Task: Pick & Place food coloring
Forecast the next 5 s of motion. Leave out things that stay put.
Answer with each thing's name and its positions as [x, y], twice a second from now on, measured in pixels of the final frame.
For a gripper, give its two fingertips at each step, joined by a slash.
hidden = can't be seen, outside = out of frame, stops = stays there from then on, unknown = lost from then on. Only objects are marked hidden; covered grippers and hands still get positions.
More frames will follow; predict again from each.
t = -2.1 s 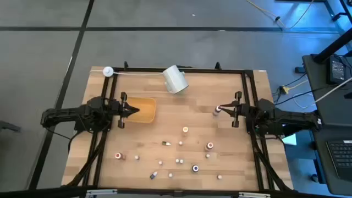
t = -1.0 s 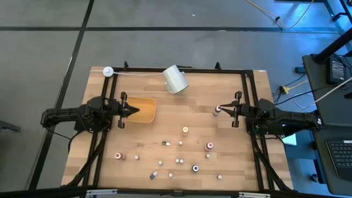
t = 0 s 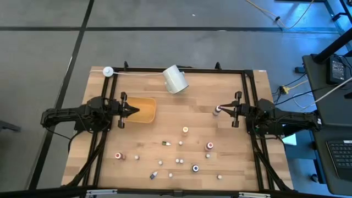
robot's left gripper: [140, 111]/[140, 111] [140, 111]/[140, 111] [140, 111]/[140, 111] [140, 111]/[140, 111] [140, 111]/[140, 111] [140, 110]/[140, 111] [140, 111]/[140, 111] [140, 110]/[140, 111] [139, 106]/[139, 107] [138, 103]/[138, 108] [138, 102]/[138, 110]

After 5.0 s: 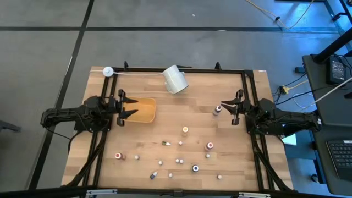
robot's left gripper: [138, 102]/[138, 110] [138, 102]/[138, 110] [137, 95]/[138, 102] [137, 95]/[138, 101] [137, 95]/[139, 101] [140, 96]/[142, 102] [140, 97]/[142, 102] [141, 101]/[142, 107] [142, 99]/[142, 105] [138, 114]/[139, 119] [130, 137]/[133, 142]

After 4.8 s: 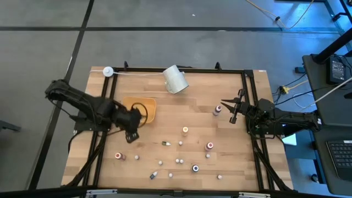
robot's left gripper: [134, 128]/[136, 133] [124, 145]/[128, 149] [120, 150]/[124, 154] [121, 149]/[124, 155] [120, 149]/[124, 155] [121, 150]/[126, 157] [123, 148]/[128, 155] [120, 150]/[126, 156] [116, 154]/[122, 160] [117, 155]/[120, 159] [119, 154]/[122, 158]

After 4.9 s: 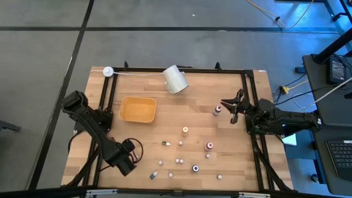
robot's left gripper: [118, 155]/[120, 159] [133, 136]/[137, 139] [127, 112]/[130, 114] [128, 101]/[131, 104] [126, 105]/[130, 107] [125, 103]/[128, 106] [123, 99]/[127, 102] [124, 102]/[128, 104] [125, 99]/[129, 102] [152, 111]/[154, 116] [162, 137]/[162, 143]

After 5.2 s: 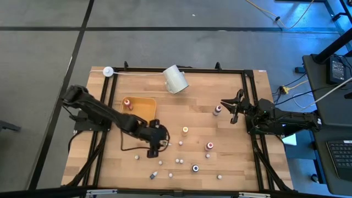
robot's left gripper: [164, 139]/[164, 146] [163, 141]/[163, 148] [165, 142]/[165, 148] [165, 144]/[165, 146] [155, 126]/[156, 128] [147, 110]/[148, 112] [148, 107]/[149, 109] [147, 109]/[148, 111] [147, 108]/[148, 111] [145, 106]/[147, 110] [155, 130]/[155, 134]

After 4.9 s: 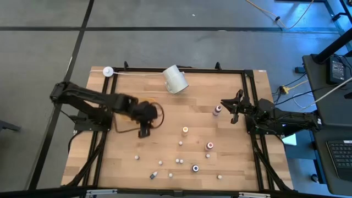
robot's left gripper: [153, 123]/[153, 128] [148, 152]/[148, 157] [139, 155]/[140, 159] [137, 155]/[138, 160] [137, 156]/[138, 161] [138, 157]/[138, 159] [136, 131]/[138, 133] [144, 114]/[145, 116] [147, 111]/[149, 113] stops

